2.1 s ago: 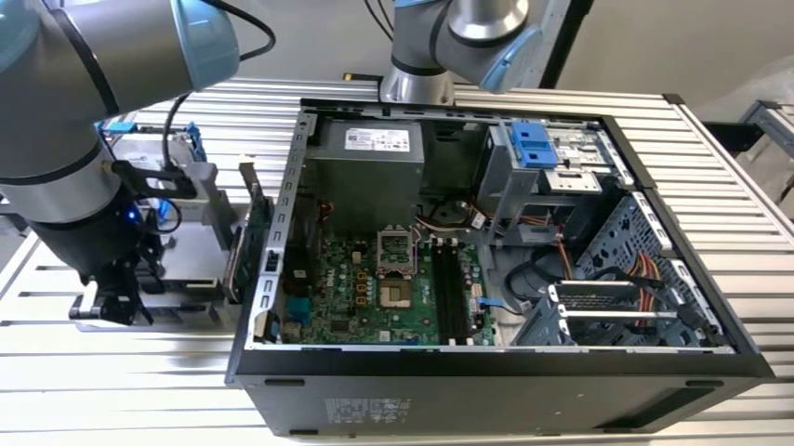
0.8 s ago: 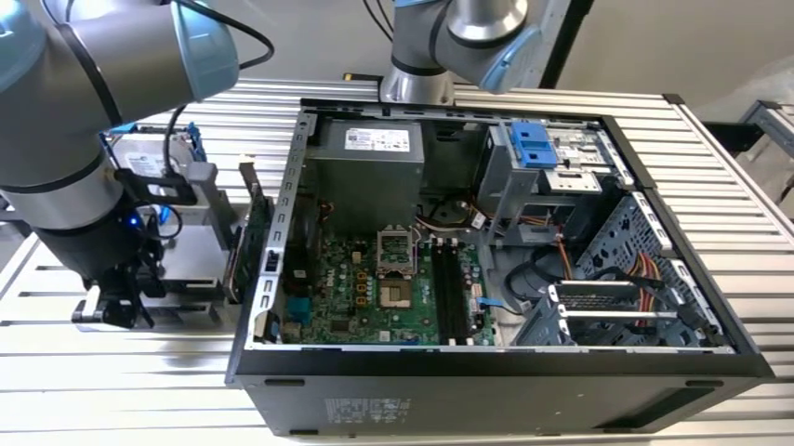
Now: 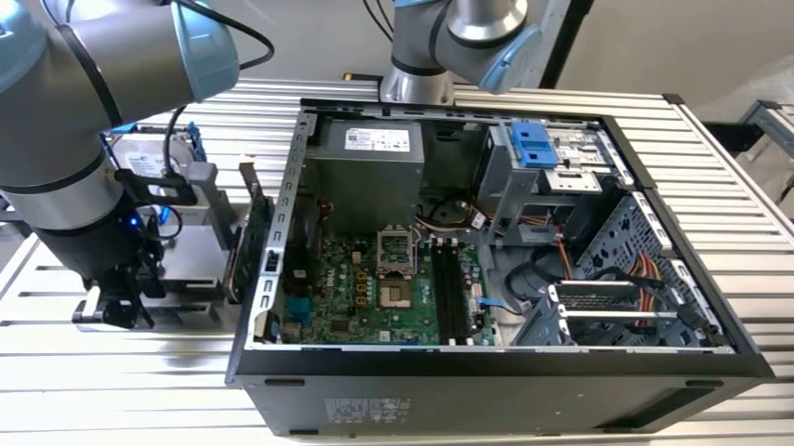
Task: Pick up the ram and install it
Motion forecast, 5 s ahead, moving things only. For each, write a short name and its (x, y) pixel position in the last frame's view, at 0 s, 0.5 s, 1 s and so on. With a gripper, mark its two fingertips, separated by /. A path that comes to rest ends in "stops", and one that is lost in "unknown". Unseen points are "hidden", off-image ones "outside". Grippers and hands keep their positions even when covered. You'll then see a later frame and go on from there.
gripper: (158, 276)/(133, 340) (150, 312)/(150, 312) (150, 312)/(150, 312) (150, 312)/(150, 312) (150, 312)/(150, 312) (150, 312)/(150, 312) (150, 312)/(150, 312) (149, 310)/(149, 310) stops

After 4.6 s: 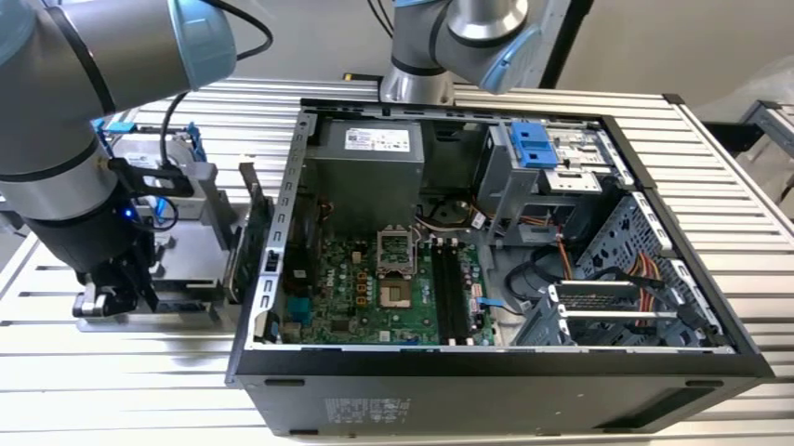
RAM stick: (144, 307) (142, 305) (141, 303) (140, 301) (139, 299) (138, 298) (136, 296) (137, 293) (137, 291) (136, 287) (134, 283)
gripper: (146, 307)/(146, 307) (145, 306)/(145, 306) (143, 303)/(143, 303) (141, 301)/(141, 301) (140, 299)/(140, 299) (139, 298)/(139, 298) (138, 297)/(138, 297) (139, 294)/(139, 294) (140, 289)/(140, 289) (140, 285)/(140, 285) (138, 282)/(138, 282)

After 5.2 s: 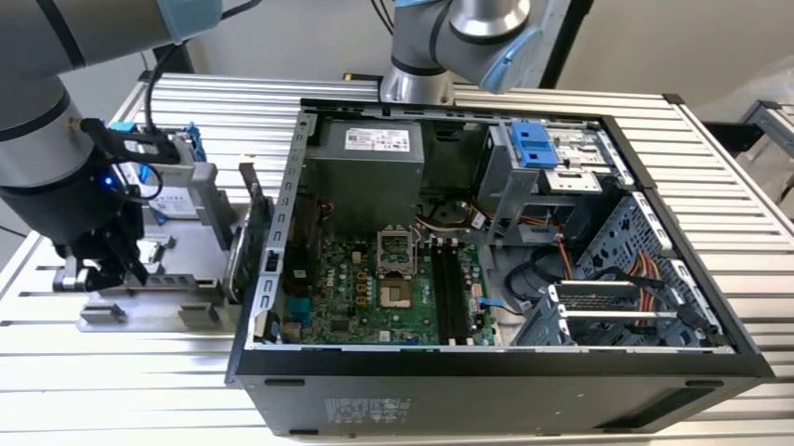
RAM stick: (133, 281) (130, 279) (128, 275) (126, 272) (124, 269) (123, 267) (122, 265) stops
gripper: (136, 281)/(136, 281) (134, 278)/(134, 278) (132, 275)/(132, 275) (130, 273)/(130, 273) (128, 269)/(128, 269) (125, 265)/(125, 265) (124, 264)/(124, 264) stops

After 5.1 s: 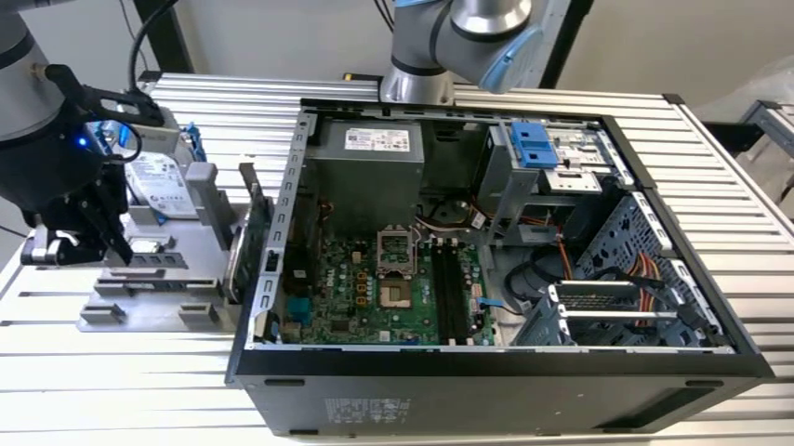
RAM stick: (118, 260) (116, 257) (114, 255) (113, 253) (112, 251) (111, 249) (110, 247) (108, 245) (107, 244) stops
gripper: (120, 259)/(120, 259) (118, 257)/(118, 257) (116, 254)/(116, 254) (115, 252)/(115, 252) (113, 249)/(113, 249) (112, 248)/(112, 248) (110, 246)/(110, 246) (109, 244)/(109, 244) (108, 242)/(108, 242) stops

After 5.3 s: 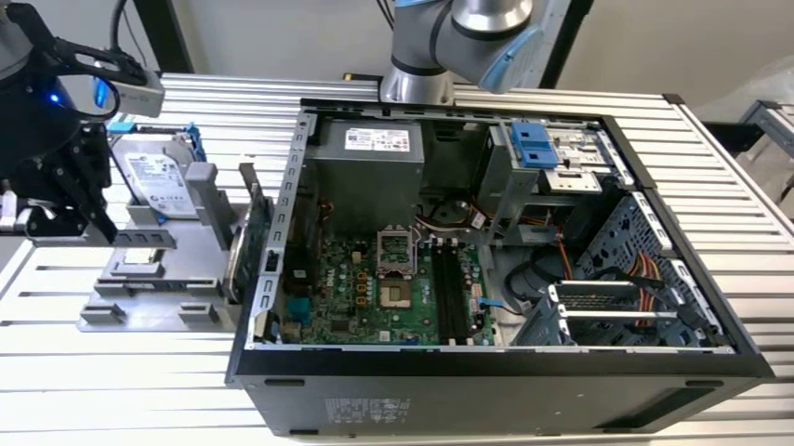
RAM stick: (103, 239) (102, 238) (101, 236) (101, 236) (100, 234) (98, 232) (96, 229) (94, 227) stops
gripper: (104, 237)/(104, 237) (103, 236)/(103, 236) (102, 235)/(102, 235) (102, 235)/(102, 235) (100, 231)/(100, 231) (98, 229)/(98, 229) (96, 226)/(96, 226) (95, 225)/(95, 225) stops

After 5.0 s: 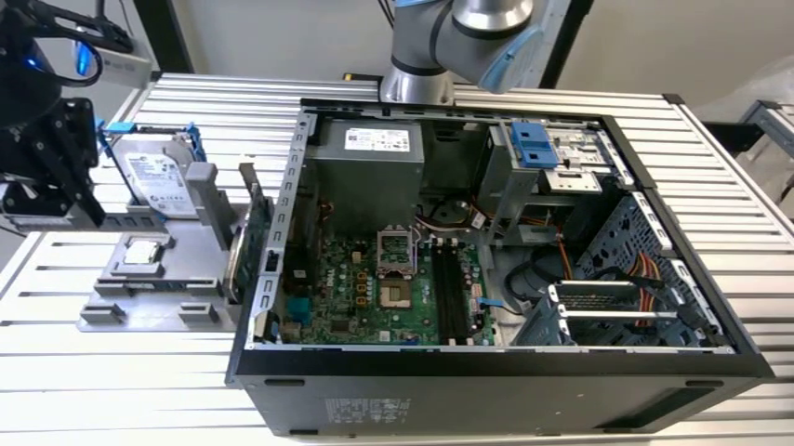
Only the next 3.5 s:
RAM stick: (91, 223) (89, 221) (87, 218) (85, 216) (83, 215) (81, 212) (79, 209) (77, 207)
gripper: (91, 220)/(91, 220) (90, 219)/(90, 219) (89, 217)/(89, 217) (87, 215)/(87, 215) (86, 212)/(86, 212) (84, 210)/(84, 210) (81, 207)/(81, 207) (79, 204)/(79, 204)

